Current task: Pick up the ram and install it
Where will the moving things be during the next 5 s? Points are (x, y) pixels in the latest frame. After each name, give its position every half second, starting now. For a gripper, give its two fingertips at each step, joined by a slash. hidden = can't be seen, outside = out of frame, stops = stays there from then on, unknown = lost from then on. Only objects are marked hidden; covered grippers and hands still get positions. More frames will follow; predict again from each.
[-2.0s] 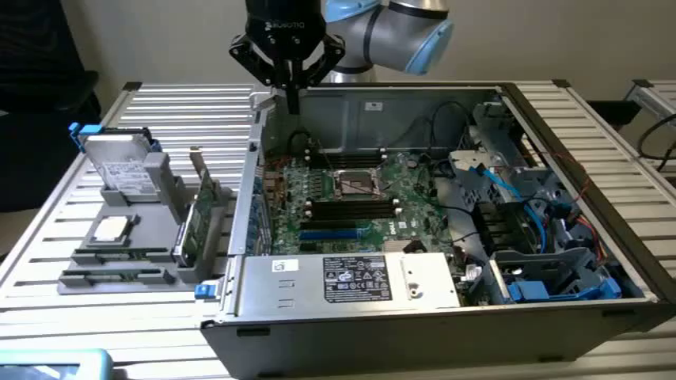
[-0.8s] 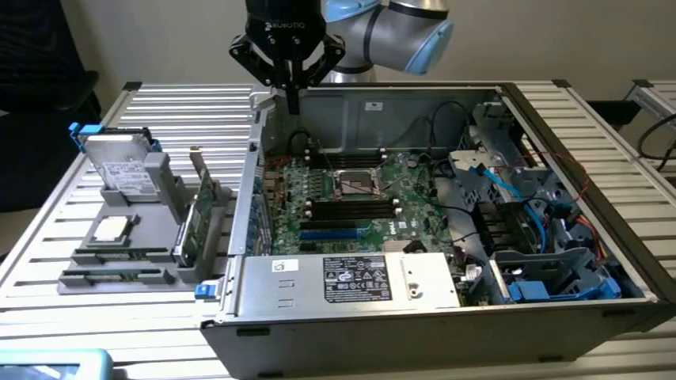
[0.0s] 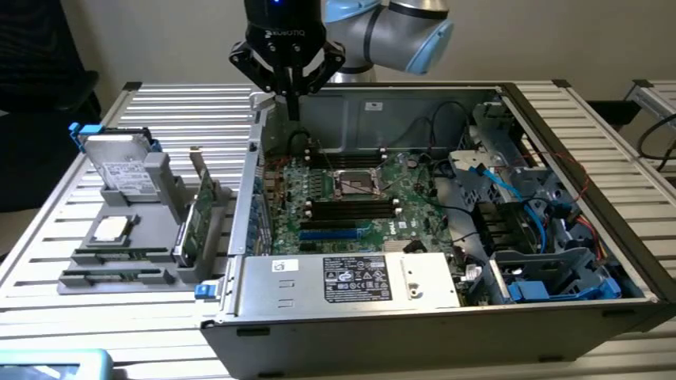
gripper: (293, 116)/(293, 116) (289, 119)/(289, 119) (279, 121)/(278, 121) (266, 123)/(266, 123) (254, 124)/(254, 124) (241, 127)/(240, 127) (228, 132)/(228, 132) (217, 139)/(217, 139) (209, 147)/(209, 147) (201, 156)/(200, 156) (192, 164)/(192, 164)

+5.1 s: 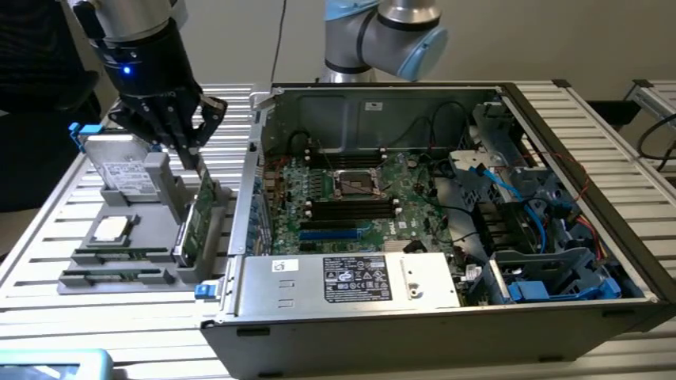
gripper: (190, 166)/(190, 166) (181, 174)/(180, 174) (170, 181)/(169, 181) (156, 188)/(156, 188) (145, 195)/(145, 195) (136, 202)/(135, 202) (126, 208)/(126, 208) (114, 211)/(113, 211) (102, 214)/(102, 214) (96, 215)/(95, 215) (96, 215)/(95, 215)

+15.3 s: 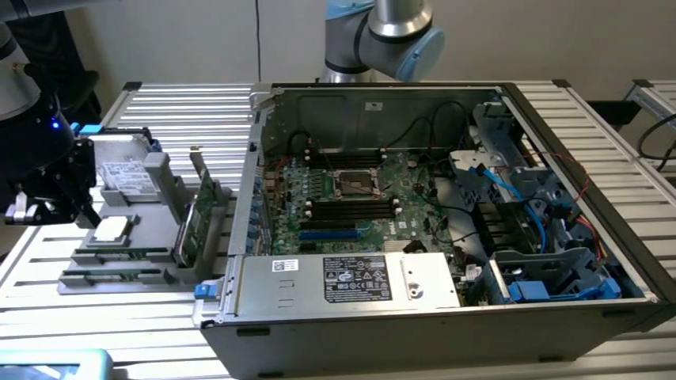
gripper: (90, 225)/(90, 226) (91, 225)/(91, 226) (92, 225)/(92, 226) (95, 220)/(89, 232) (98, 220)/(89, 238) (99, 227)/(91, 244) (101, 234)/(93, 252) (105, 239)/(97, 256) (105, 243)/(98, 261) (106, 250)/(99, 267) (114, 253)/(107, 271)

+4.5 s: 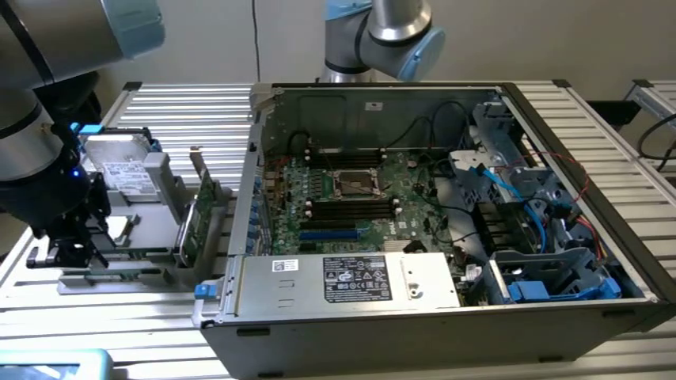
green RAM stick: (115, 275) (115, 275) (115, 275) (115, 275) (115, 275) (115, 275) (115, 275) (115, 275) (114, 273) (108, 265) (102, 258)
gripper: (106, 250)/(99, 267) (114, 253)/(107, 271) (117, 257)/(111, 274) (121, 260)/(115, 277) (124, 262)/(119, 279) (127, 265)/(121, 282) (127, 265)/(121, 282) (127, 267)/(122, 283) (124, 272)/(122, 276) (117, 265)/(116, 267) (110, 256)/(109, 258)

